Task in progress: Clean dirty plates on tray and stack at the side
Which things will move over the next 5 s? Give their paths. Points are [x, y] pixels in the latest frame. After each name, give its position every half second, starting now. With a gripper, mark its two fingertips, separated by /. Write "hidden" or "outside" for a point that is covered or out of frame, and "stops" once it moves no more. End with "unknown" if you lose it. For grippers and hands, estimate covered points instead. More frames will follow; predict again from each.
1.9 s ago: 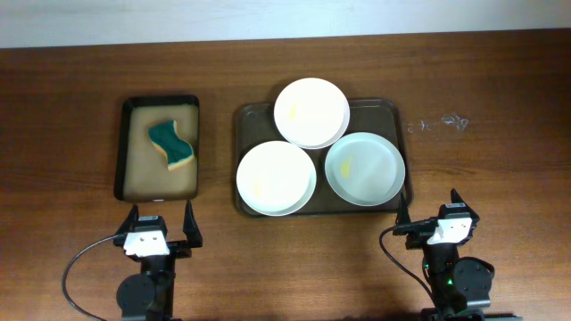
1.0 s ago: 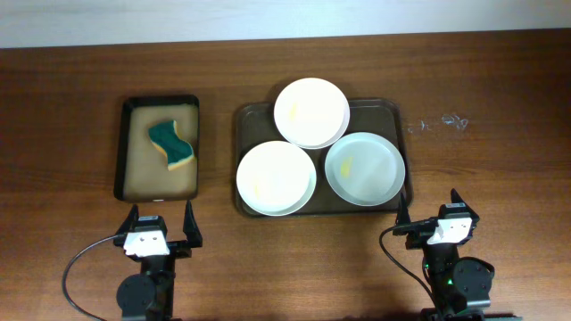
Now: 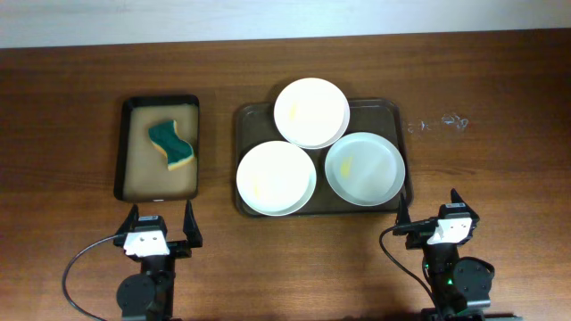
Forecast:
green and yellow sponge: [171, 144] [171, 144] [171, 144] [171, 144] [171, 145] [167, 148] [164, 151] [162, 156] [159, 152] [156, 150] [154, 152]
robot's left gripper: [137, 206]/[186, 201] [137, 206]/[186, 201] [184, 193]/[225, 211] [144, 119]/[195, 122] [146, 147]/[182, 127] [171, 149]/[175, 147] [135, 150]/[168, 134] [142, 171]/[179, 155] [144, 151]/[159, 145] [135, 156]/[174, 145] [134, 162]/[164, 154]

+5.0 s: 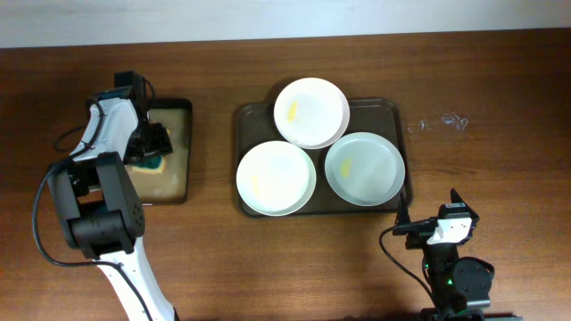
green and yellow sponge: [154, 152] [154, 156] [140, 128] [137, 122] [141, 129] [152, 148] [181, 120] [259, 164] [277, 178] stops
robot's left gripper: [134, 162]/[164, 154] [155, 155]/[164, 153] [143, 121]/[143, 121] [155, 143]/[155, 143] [151, 136]/[151, 136] [140, 120]/[140, 120] [156, 107]/[156, 107] [276, 161]/[276, 161] [274, 171]/[274, 171] stops
robot's right gripper: [402, 194]/[450, 191] [402, 194]/[450, 191] [402, 194]/[450, 191] [402, 194]/[450, 191] [402, 194]/[450, 191] [402, 194]/[450, 191] [402, 194]/[450, 191] [402, 194]/[450, 191] [402, 194]/[450, 191] [391, 207]/[445, 177] [392, 128]/[415, 123]

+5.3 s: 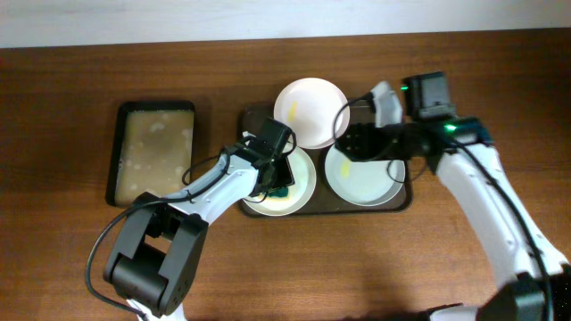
green and yellow sponge: [277, 182] [269, 179] [269, 179] [269, 179] [272, 178] [274, 178] [267, 183] [264, 178] [254, 179] [248, 184] [258, 179]
large dark serving tray: [324, 157] [323, 157] [323, 157] [323, 157] [323, 157] [321, 158] [315, 161] stops
robot's left gripper: [264, 182]/[287, 175] [262, 178]/[270, 175] [264, 178]/[267, 176] [264, 178]/[267, 177] [260, 181]/[283, 172] [276, 170]/[276, 170] [253, 182]/[253, 182] [260, 163]/[260, 163] [254, 177]/[254, 177] [238, 183]/[238, 183] [253, 183]/[253, 183]
robot's right gripper: [336, 144]/[359, 143] [314, 142]/[337, 142] [298, 161]/[310, 160] [302, 165]/[315, 163] [305, 169]/[312, 168] [305, 169]/[313, 168] [302, 170]/[309, 169] [303, 171]/[307, 171] [303, 172]/[307, 171] [303, 172]/[307, 171] [310, 168]/[310, 168]

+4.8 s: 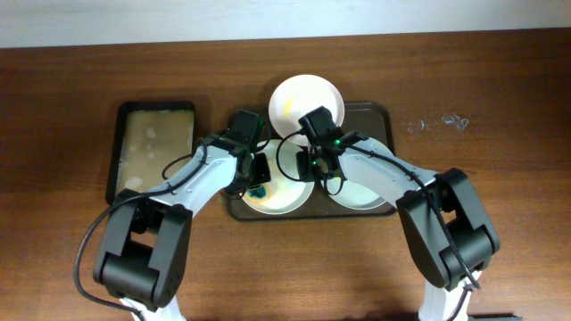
green and yellow sponge: [258, 183] [257, 173] [262, 183] hidden [187, 174] [187, 175] [187, 175] [189, 175] [192, 173] [195, 170] [206, 165]
cream white plate: [275, 177] [273, 177] [272, 177] [270, 177] hidden [302, 144] [390, 112] [437, 122] [446, 124] stops
pale pink plate: [306, 110] [306, 110] [306, 110] [306, 110] [306, 110] [306, 110] [306, 110] [306, 110] [294, 123] [279, 141] [266, 155]
robot's left gripper: [257, 181]/[257, 181] [250, 168]/[251, 167] [256, 182]/[256, 182] [202, 159]/[202, 159] [180, 171]/[180, 171] [180, 172]/[180, 172] [180, 172]/[180, 172] [182, 172]/[182, 171] [183, 171]/[184, 171] [184, 170]/[184, 170] [195, 164]/[195, 163]
robot's right gripper: [307, 170]/[311, 169] [308, 169]/[308, 169] [307, 169]/[308, 169] [309, 163]/[309, 163] [306, 111]/[306, 111] [314, 110]/[314, 110] [431, 112]/[431, 112] [477, 114]/[491, 123] [338, 92]/[368, 94] [324, 116]/[324, 116] [298, 151]/[308, 151]

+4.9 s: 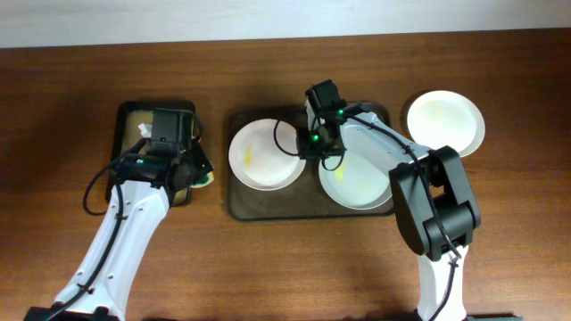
green and yellow sponge: [198, 169] [240, 153] [261, 156] [252, 168] [258, 154] [242, 162] [196, 145] [185, 150] [176, 154] stops
pale pink plate: [267, 154] [265, 157] [267, 164] [269, 167] [270, 168] [271, 168] [272, 159] [278, 135] [292, 117] [371, 122] [441, 118]
robot's left gripper: [191, 165]/[191, 165] [237, 142]/[237, 142] [255, 150]/[256, 150] [249, 165]/[249, 165] [264, 147]/[264, 147] [236, 166]/[236, 166] [181, 149]/[181, 149] [171, 154]/[171, 153] stops
robot's right gripper: [302, 152]/[305, 152] [296, 148]/[296, 148] [302, 158]/[303, 158] [304, 159]/[305, 159] [305, 158]/[306, 158] [305, 158]/[305, 158] [307, 136]/[307, 136] [285, 102]/[285, 101] [301, 107]/[301, 107] [425, 117]/[425, 117] [471, 133]/[471, 133]

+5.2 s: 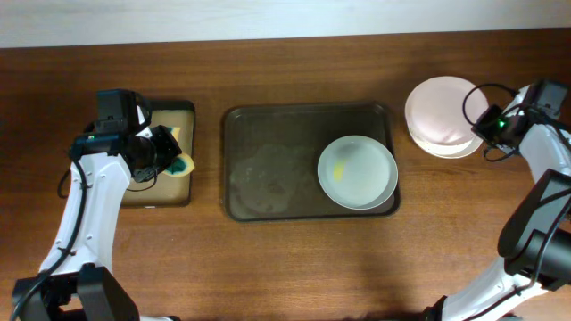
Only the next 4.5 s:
green and yellow sponge: [177, 154] [177, 154] [177, 154] [177, 154] [193, 152] [221, 149] [272, 156] [297, 169] [282, 174] [290, 168]
pale pink plate: [446, 111] [445, 123] stops
light blue plate: [358, 172] [358, 172] [358, 172] [358, 172] [349, 169] [336, 164] [312, 172] [305, 178] [297, 178] [294, 179]
robot's left gripper: [172, 155]/[172, 155] [172, 155]/[172, 155] [172, 155]/[172, 155] [172, 156]/[172, 156] [172, 156]/[172, 156] [213, 148]/[213, 148] [274, 152]/[275, 152] [297, 171]/[297, 171] [282, 177]/[282, 177] [280, 157]/[280, 157]
robot's right gripper: [480, 129]/[480, 129] [466, 123]/[489, 144] [367, 145]/[405, 149] [381, 163]/[400, 164] [380, 170]/[388, 171] [371, 169]/[371, 169] [344, 171]/[344, 171] [337, 169]/[337, 169] [333, 170]/[333, 170] [330, 171]/[331, 171]

